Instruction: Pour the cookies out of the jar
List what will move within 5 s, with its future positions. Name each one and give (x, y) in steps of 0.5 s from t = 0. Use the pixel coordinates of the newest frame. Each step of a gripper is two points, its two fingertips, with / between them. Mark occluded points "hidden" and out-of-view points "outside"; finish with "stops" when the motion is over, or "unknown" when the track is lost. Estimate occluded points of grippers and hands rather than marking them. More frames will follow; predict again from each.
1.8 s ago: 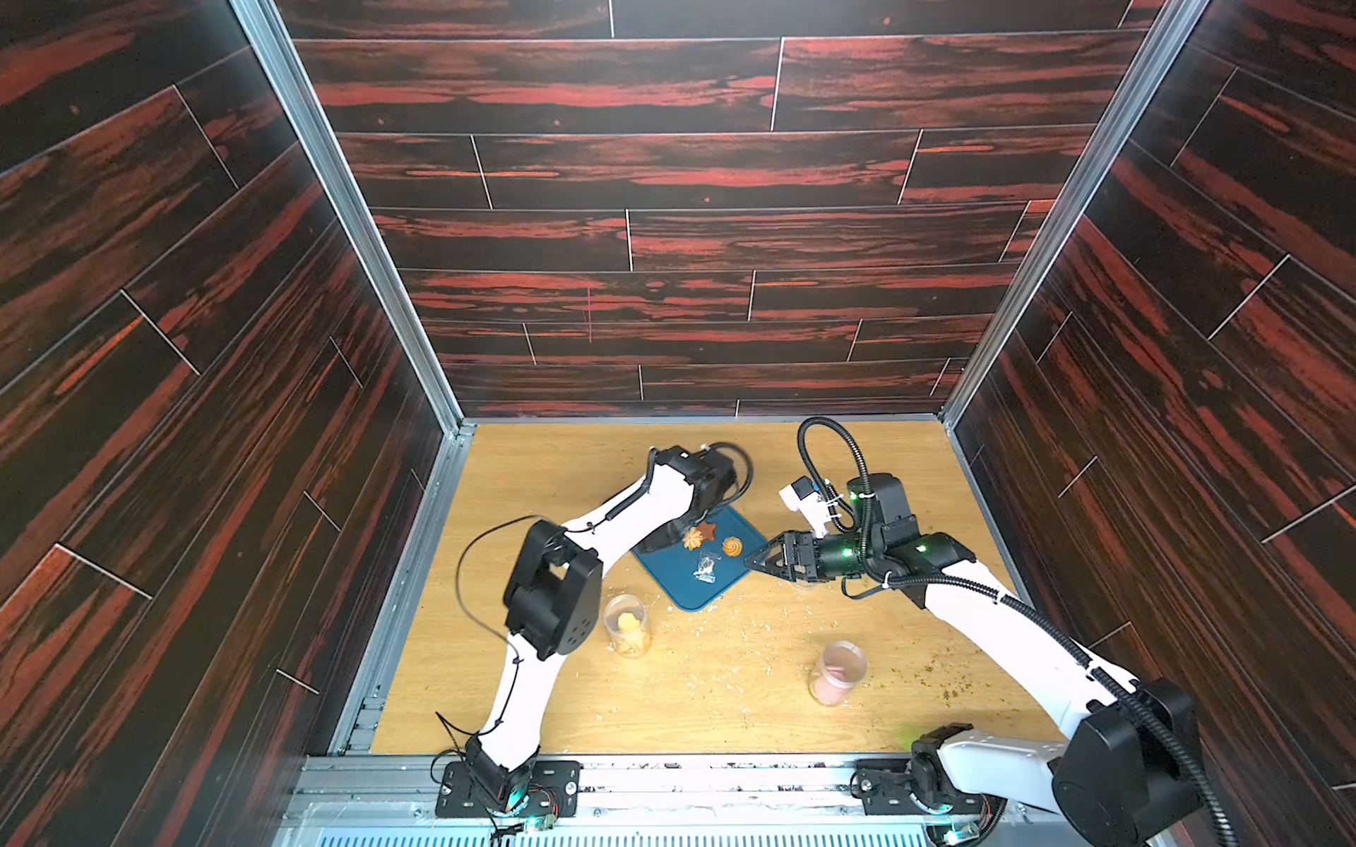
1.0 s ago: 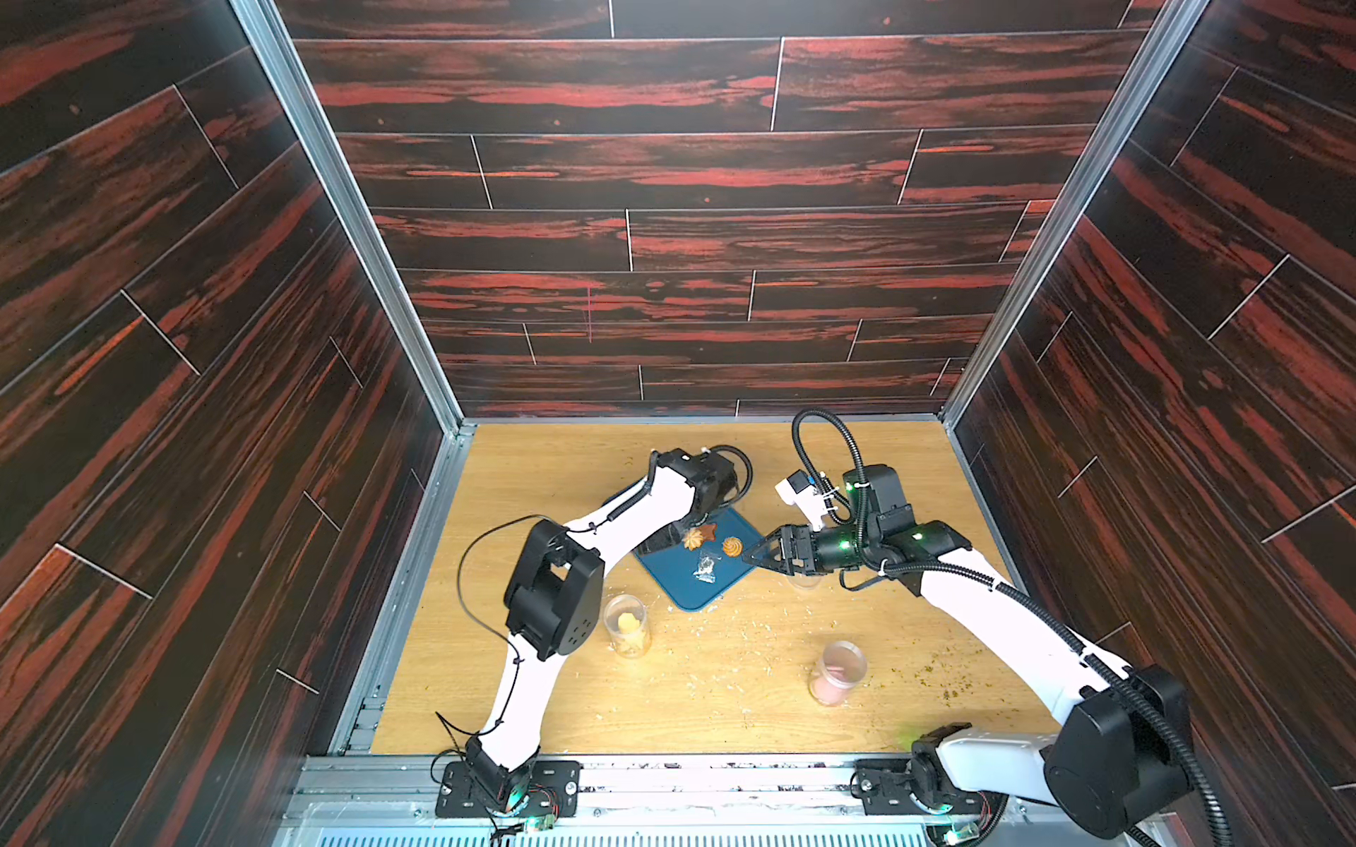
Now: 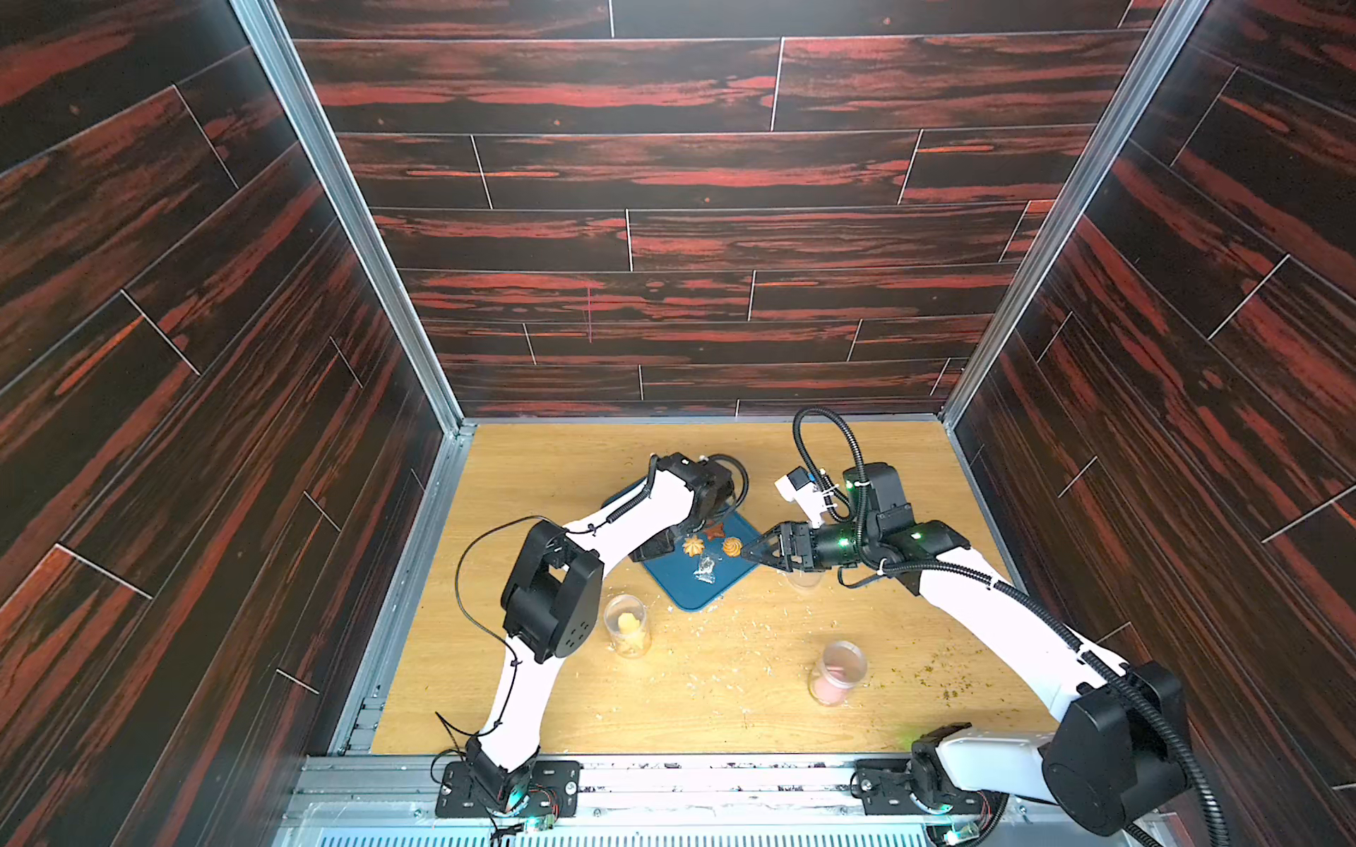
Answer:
clear empty jar: (697, 521) (668, 485) (683, 484) (693, 481) (695, 484) (692, 488) (690, 492) (687, 496) stops
robot's left gripper: (620, 516)/(628, 550) (622, 494)/(648, 519) (668, 509)/(689, 526) (683, 506)/(699, 525) (687, 508)/(700, 529) (685, 509)/(699, 530) (684, 512)/(698, 534) (682, 516)/(695, 538) stops
robot's right gripper: (743, 552)/(765, 552) (754, 549)/(777, 548) (763, 512)/(785, 512) (757, 469)/(777, 479) (740, 457)/(766, 472) (703, 455)/(732, 468) (694, 459)/(719, 469) (692, 466)/(717, 477) (691, 471)/(713, 482) (692, 475)/(712, 485) (690, 485)/(711, 497)

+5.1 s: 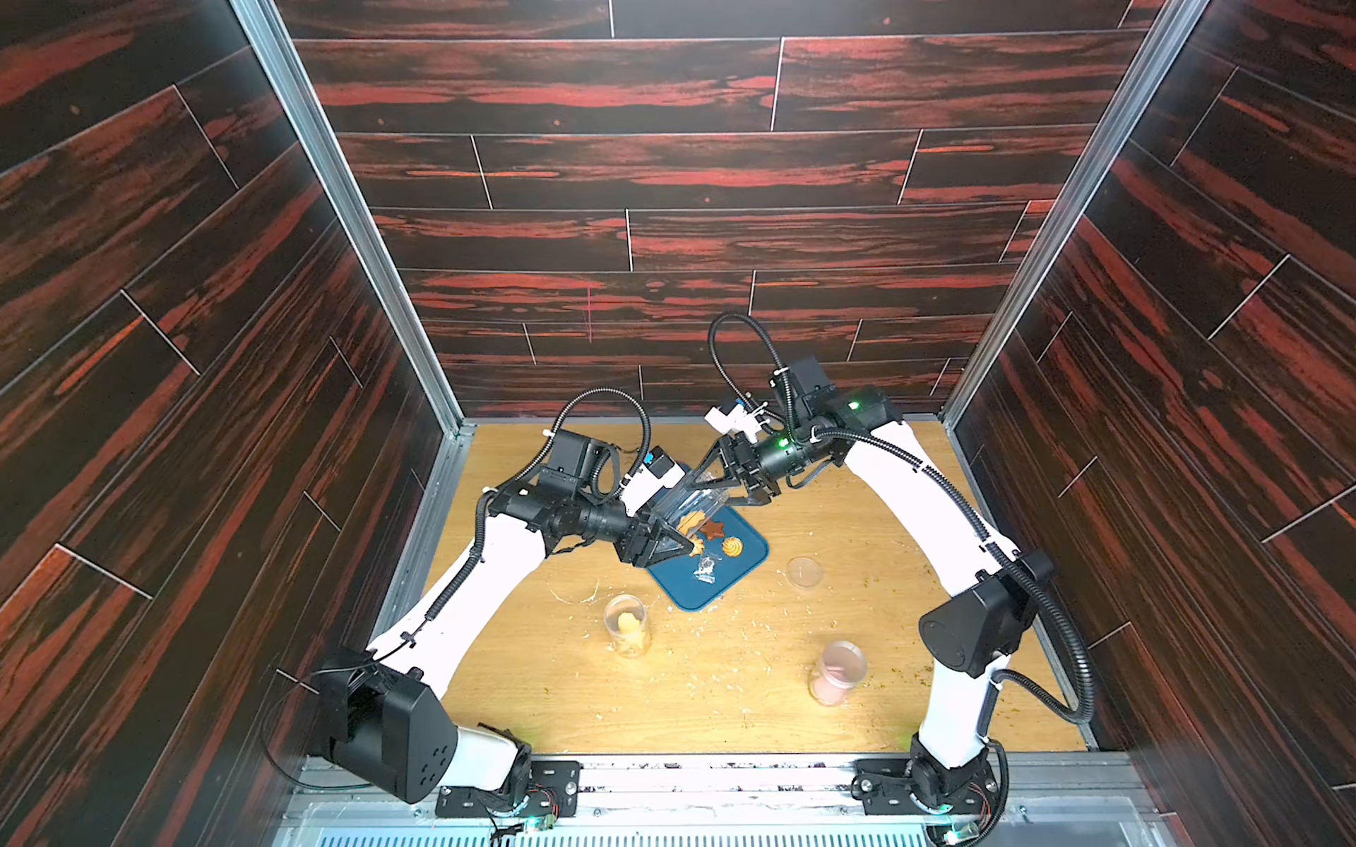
clear empty jar: (684, 502) (686, 504) (699, 508) (746, 512) (809, 512) (824, 512) (822, 512) (817, 516) (816, 515) (816, 513) hidden
robot's left gripper: (677, 525)/(691, 547) (676, 525)/(690, 547) (670, 516)/(693, 553) (643, 509)/(677, 545) (606, 509)/(654, 532) (596, 521)/(645, 537) (595, 525)/(644, 541) (594, 525)/(644, 540) (594, 525)/(644, 540) (587, 521)/(639, 535) (540, 522)/(597, 517)
robot's right gripper: (689, 488)/(710, 500) (689, 490)/(707, 500) (696, 495)/(715, 506) (757, 488)/(780, 499) (809, 491)/(840, 498) (820, 497)/(853, 498) (815, 491)/(847, 492) (805, 499)/(842, 501) (802, 498)/(849, 501) (816, 461)/(866, 464) (852, 443)/(907, 456)

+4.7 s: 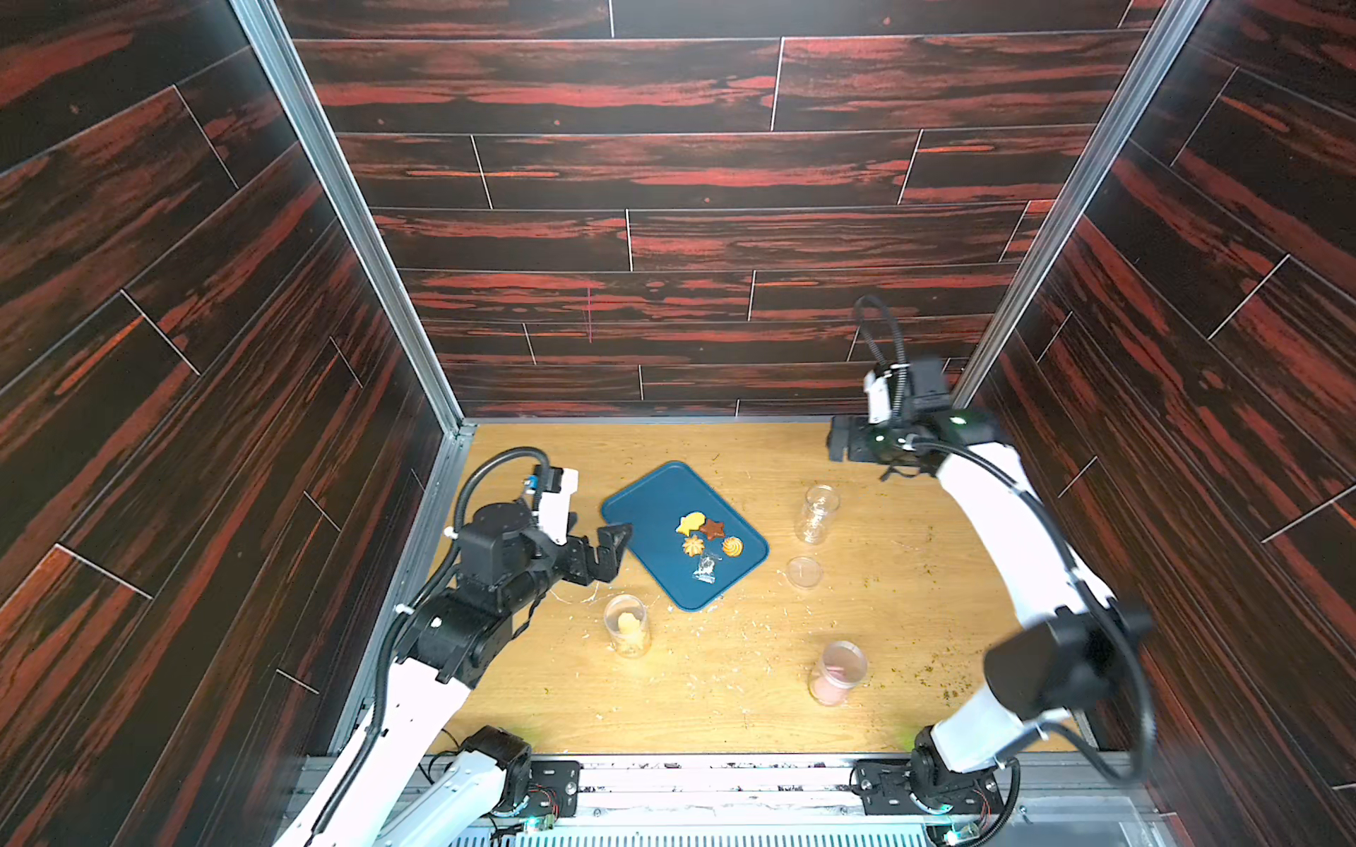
robot's left gripper: (575, 516)/(629, 526) (540, 531)/(596, 522) (560, 558)/(609, 541) (534, 589)/(582, 566) (486, 618)/(539, 588) (452, 636)/(507, 603) stops
robot's right gripper: (839, 437)/(893, 443) (836, 458)/(884, 472) (763, 523)/(807, 523) (686, 587)/(732, 568) (628, 605)/(674, 577) (589, 615)/(634, 579) (597, 618)/(640, 581) (604, 622)/(643, 587) (607, 624)/(648, 588) stops

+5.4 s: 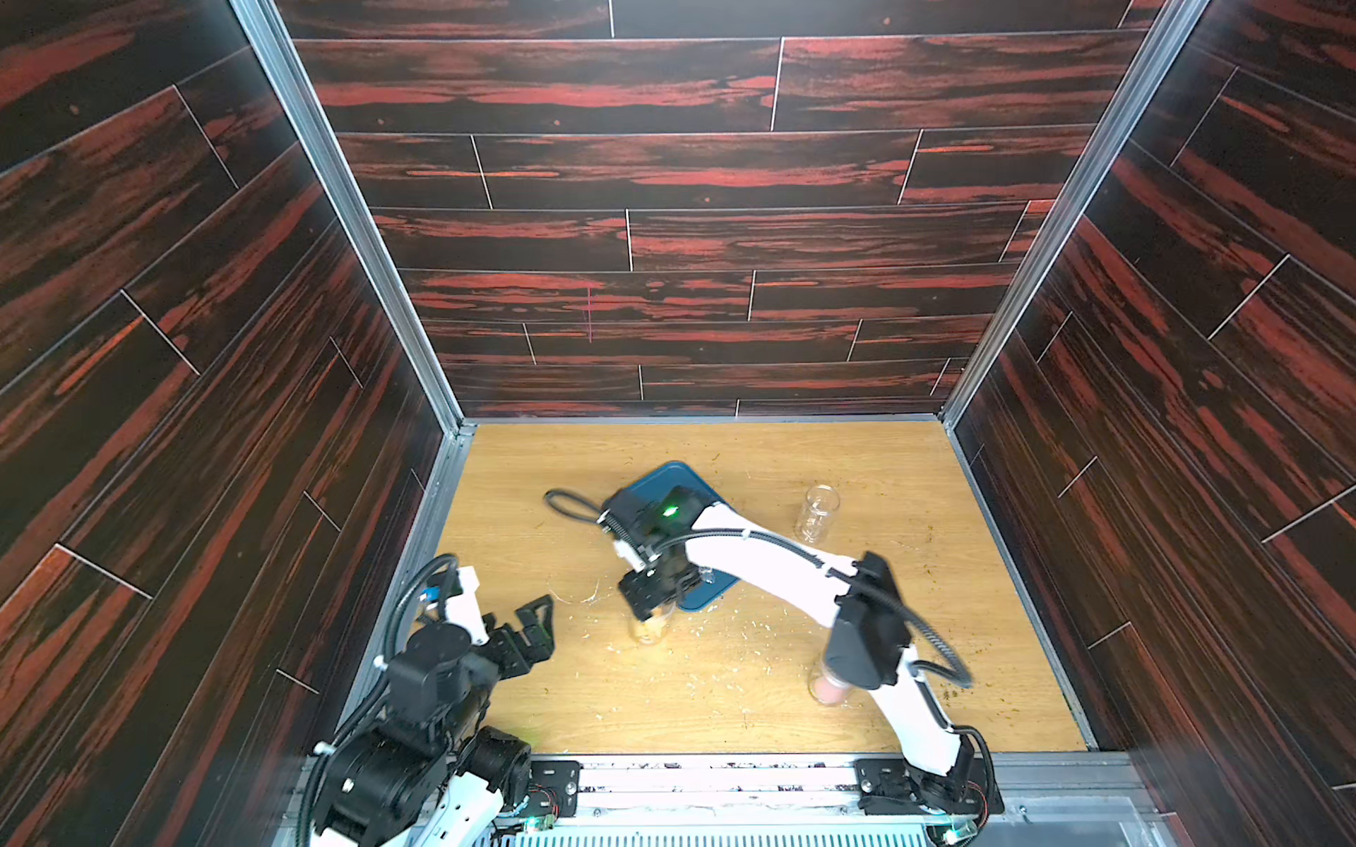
clear jar with yellow cookies: (653, 614) (670, 606) (692, 583) (715, 555) (703, 552) (708, 544) (713, 546) (714, 541) (708, 529) stops
clear round jar lid: (655, 599) (680, 588) (710, 567) (748, 541) (739, 537) (747, 536) (754, 539) (754, 535) (748, 524) stops
robot's left gripper: (496, 616)/(552, 600) (529, 603)/(582, 600) (569, 591)/(619, 612) (630, 556)/(664, 606) (659, 534)/(691, 582) (652, 527)/(692, 569) (633, 530)/(674, 530) (673, 539)/(667, 488) (690, 541)/(677, 488) stops
robot's right gripper: (637, 608)/(670, 587) (650, 598)/(682, 586) (695, 552)/(727, 550) (727, 536)/(752, 540) (718, 530)/(737, 535) (727, 534)/(744, 539) (743, 537)/(761, 546) (741, 530)/(757, 538) (737, 515)/(751, 523) (730, 518)/(744, 526) (719, 520)/(734, 527)

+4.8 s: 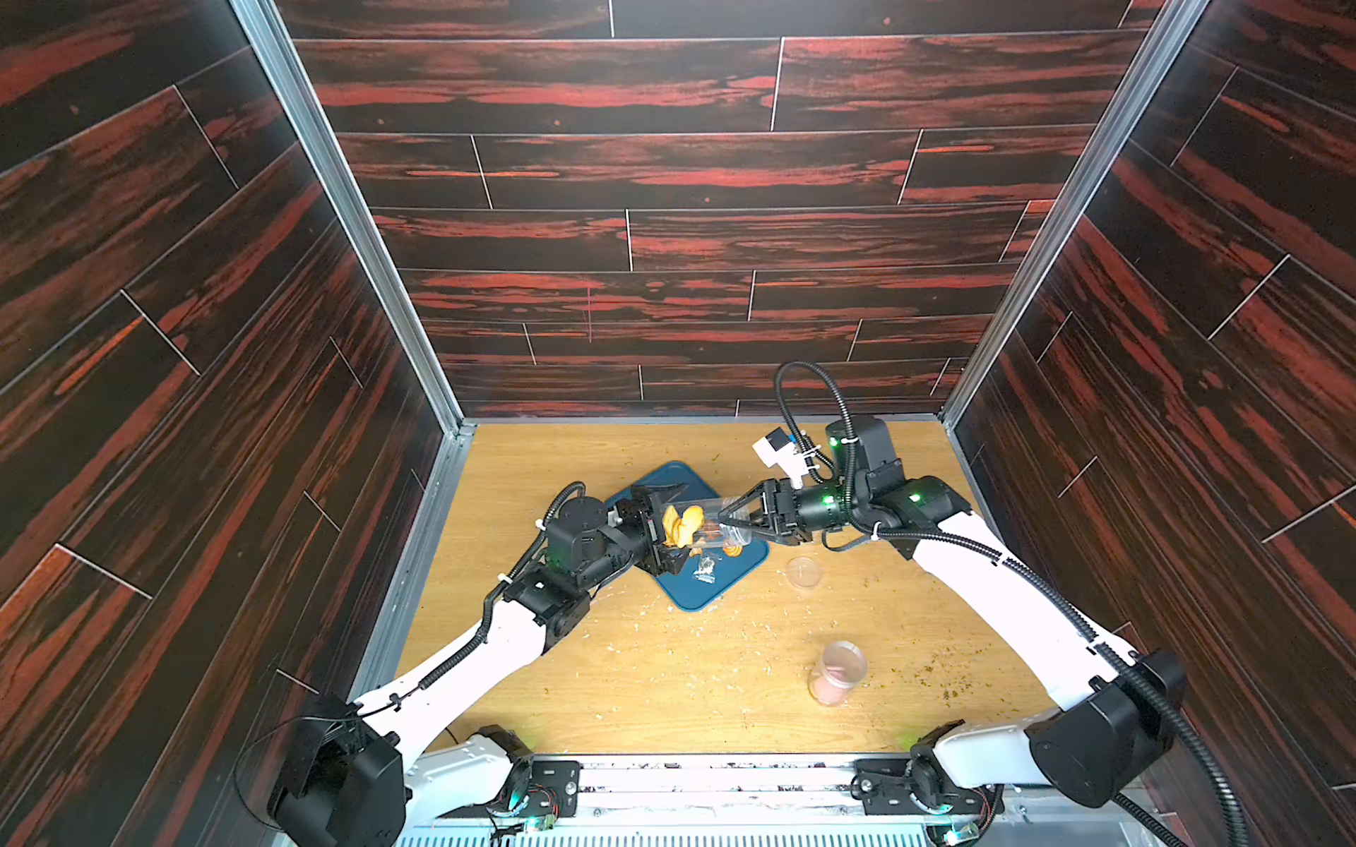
robot's left gripper: (698, 533)/(687, 485) (695, 531)/(687, 494) (692, 534)/(683, 497) (685, 536)/(676, 499) (686, 537)/(677, 500) (684, 536)/(675, 500) (678, 540)/(669, 503) (678, 540)/(668, 504) (678, 540)/(668, 503) (677, 545)/(668, 508) (681, 549)/(674, 512)

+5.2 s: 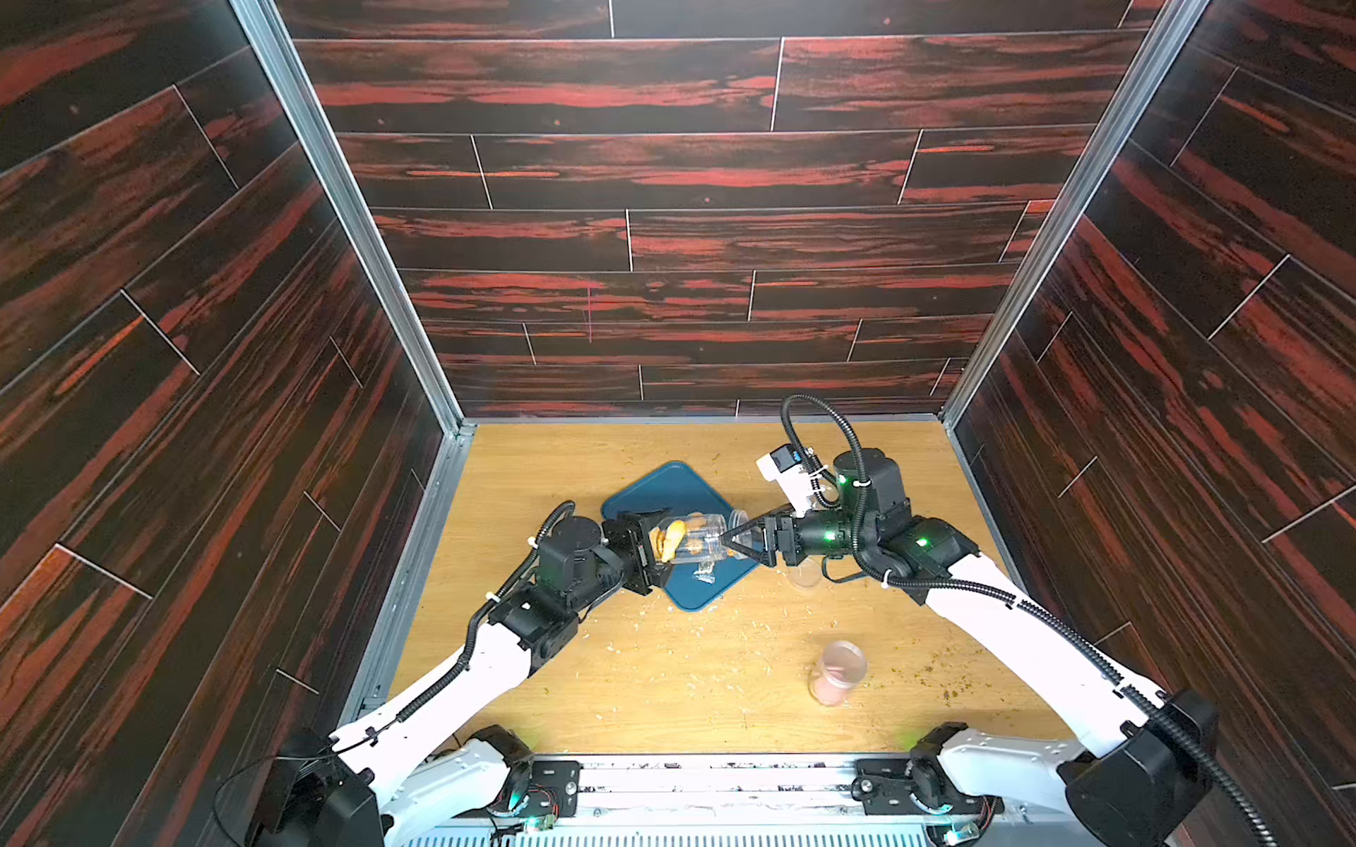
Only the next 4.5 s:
clear jar with yellow cookies: (693, 538) (680, 536) (670, 538) (657, 537) (645, 536) (627, 537) (622, 541) (621, 540) (623, 533) (631, 535)
clear round jar lid: (737, 536) (767, 540) (775, 563) (766, 571) (756, 579) (731, 612) (715, 653) (712, 666) stops
robot's left gripper: (679, 546)/(671, 510) (668, 542)/(657, 505) (657, 547)/(647, 511) (648, 545)/(638, 509) (638, 545)/(627, 509) (614, 544)/(601, 509) (612, 551)/(600, 515) (608, 549)/(595, 513) (609, 543)/(596, 507) (621, 543)/(614, 510)
robot's right gripper: (726, 536)/(743, 526) (752, 538)/(776, 530) (768, 566)/(797, 565) (768, 586)/(798, 585) (758, 598)/(788, 596) (721, 620)/(752, 610) (706, 669)/(740, 654) (693, 651)/(731, 636) (703, 588)/(741, 584) (735, 505)/(772, 507)

